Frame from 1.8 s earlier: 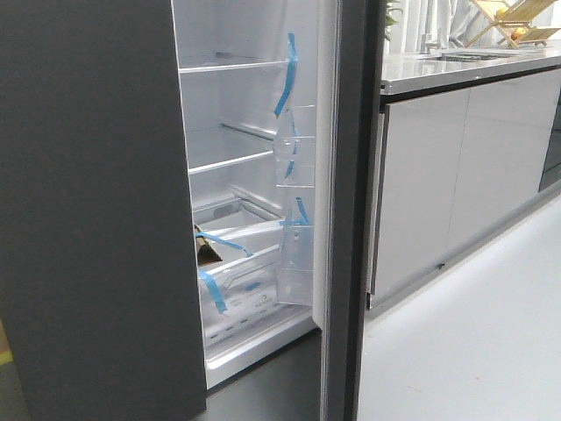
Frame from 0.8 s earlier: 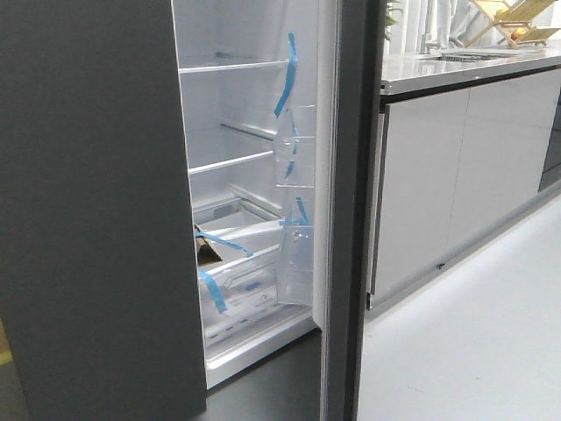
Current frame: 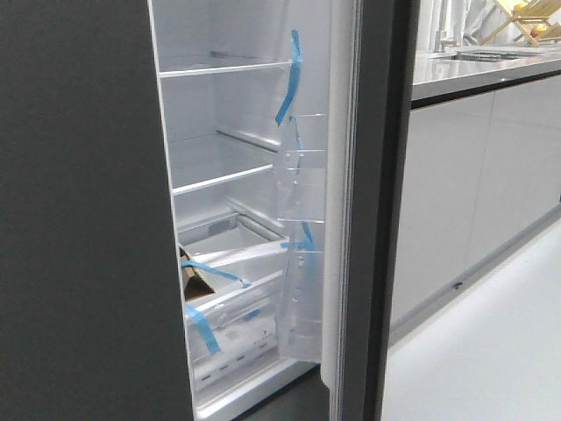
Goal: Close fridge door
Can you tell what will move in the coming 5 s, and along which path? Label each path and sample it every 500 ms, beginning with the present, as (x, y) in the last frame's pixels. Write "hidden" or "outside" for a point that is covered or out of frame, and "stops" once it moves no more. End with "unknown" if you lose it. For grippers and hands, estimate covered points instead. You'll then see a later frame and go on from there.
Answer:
dark gray fridge door: (356, 205) (372, 215) (405, 218) (426, 219) (431, 219) (433, 219) (433, 219) (433, 219) (433, 219) (433, 219) (420, 219)

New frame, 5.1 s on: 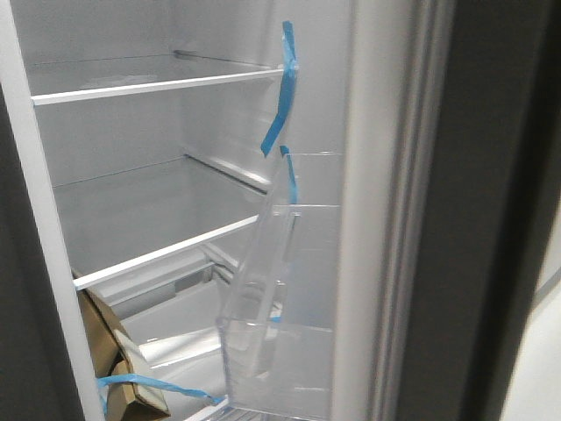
dark gray fridge door: (417, 219) (298, 213) (259, 203) (235, 202) (224, 202) stops

